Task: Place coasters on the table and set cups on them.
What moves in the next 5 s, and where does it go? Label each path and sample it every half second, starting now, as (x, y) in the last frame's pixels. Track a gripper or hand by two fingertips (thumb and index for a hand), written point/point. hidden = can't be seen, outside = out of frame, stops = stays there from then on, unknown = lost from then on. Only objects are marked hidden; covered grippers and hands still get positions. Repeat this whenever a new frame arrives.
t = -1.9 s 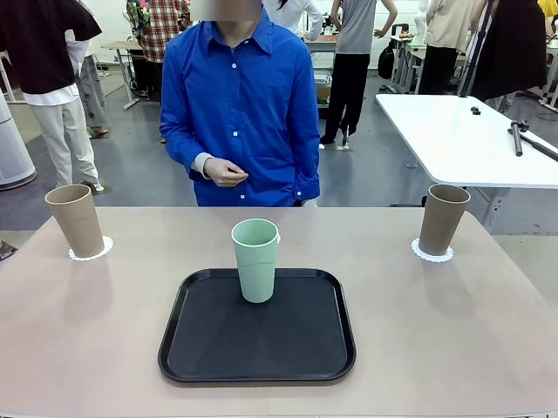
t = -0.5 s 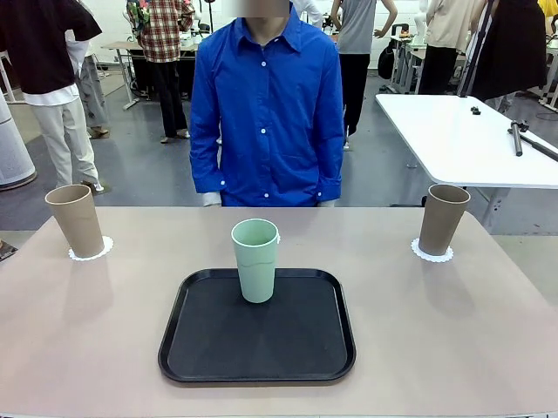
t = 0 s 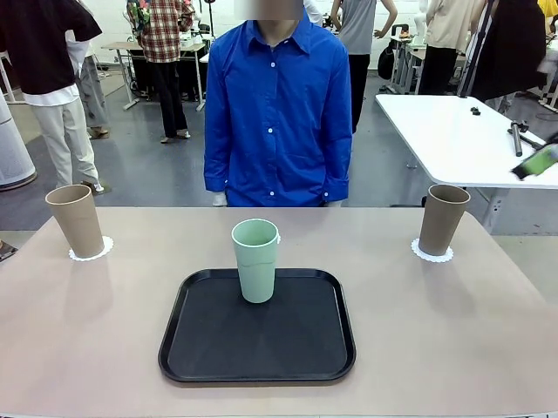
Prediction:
hand on the right: (325, 222)/(330, 233) (312, 223)/(316, 233) (310, 223)/(314, 233) stops
robot's right gripper: (508, 178)/(518, 174) (398, 231)/(396, 250) (383, 244)/(379, 264) (381, 239)/(378, 260) (370, 210)/(373, 234) (338, 204)/(347, 229) (320, 237)/(329, 259) (318, 242)/(325, 265) (318, 242)/(325, 264) (307, 246)/(310, 269) (290, 256)/(295, 279)

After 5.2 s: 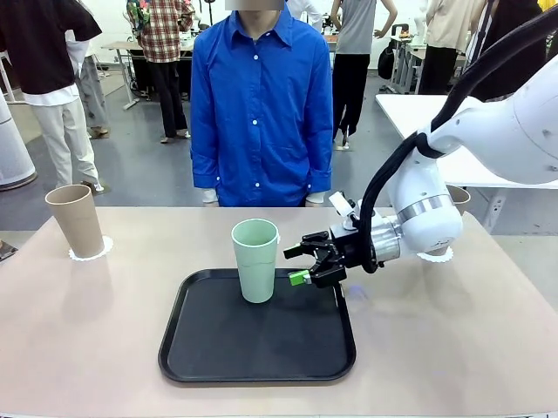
light green cup: (255, 259) (255, 259) (254, 259) (253, 259) (254, 259) (252, 259) (250, 258) (248, 255) (246, 250) (244, 246) (250, 209)
robot's right gripper: (284, 256)/(290, 279) (276, 260)/(281, 283) (267, 262)/(273, 285) (263, 260)/(269, 284) (260, 258)/(266, 281) (255, 259)/(261, 283) (247, 260)/(254, 283) (240, 263)/(246, 285) (236, 272)/(238, 279) (234, 262)/(240, 282) (238, 217)/(244, 237)

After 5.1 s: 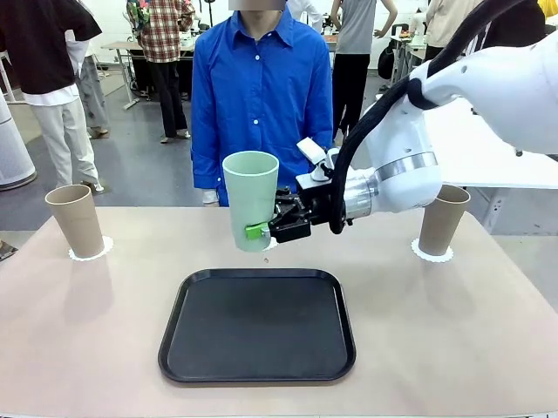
light green cup: (251, 199) (253, 200) (261, 189) (256, 168) (261, 161) (280, 157) (283, 157) (272, 169) (267, 183) (263, 196) (261, 202)
robot's right gripper: (239, 213)/(245, 233) (241, 214)/(246, 235) (249, 203)/(257, 220) (244, 180)/(246, 193) (255, 172)/(254, 182) (275, 167)/(273, 177) (275, 168)/(274, 178) (264, 181)/(265, 191) (259, 193)/(261, 206) (255, 205)/(258, 219) (254, 210)/(256, 224)

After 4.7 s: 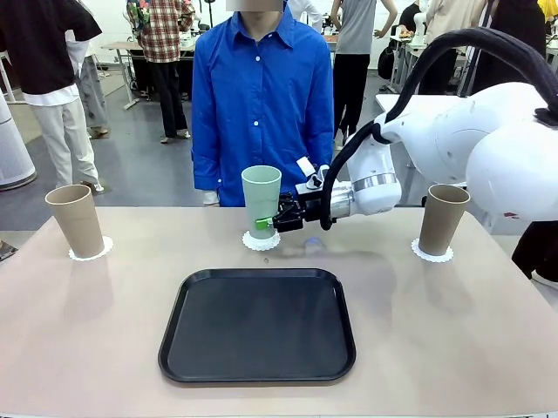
robot's right gripper: (253, 210)/(256, 224) (255, 210)/(256, 224) (251, 215)/(252, 227) (251, 218)/(252, 230) (253, 217)/(255, 231) (254, 218)/(256, 231) (256, 214)/(258, 228) (258, 216)/(260, 228) (260, 216)/(263, 228) (264, 211)/(267, 223) (273, 207)/(275, 218)

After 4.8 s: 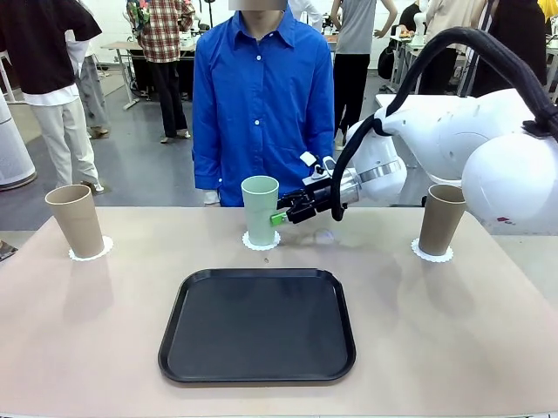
robot's right gripper: (269, 209)/(272, 220) (285, 201)/(284, 211) (320, 189)/(304, 193) (319, 190)/(292, 197) (330, 191)/(302, 200) (329, 189)/(300, 199) (329, 189)/(300, 199) (337, 188)/(307, 196) (421, 195)/(382, 201) (476, 222)/(431, 223) (480, 223)/(435, 224)

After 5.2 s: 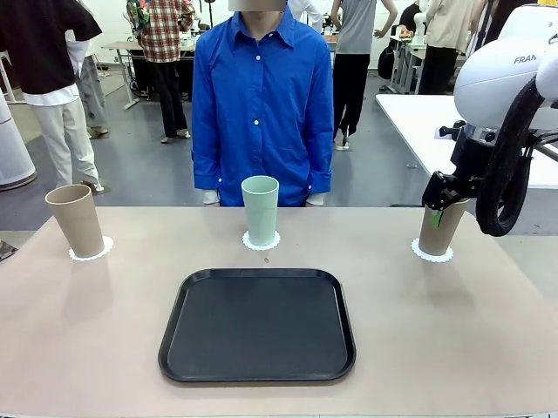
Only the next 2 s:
robot's right gripper: (480, 224)/(434, 224) (506, 219)/(476, 194) (547, 217)/(549, 171) (541, 231)/(548, 187) (533, 230)/(537, 188)

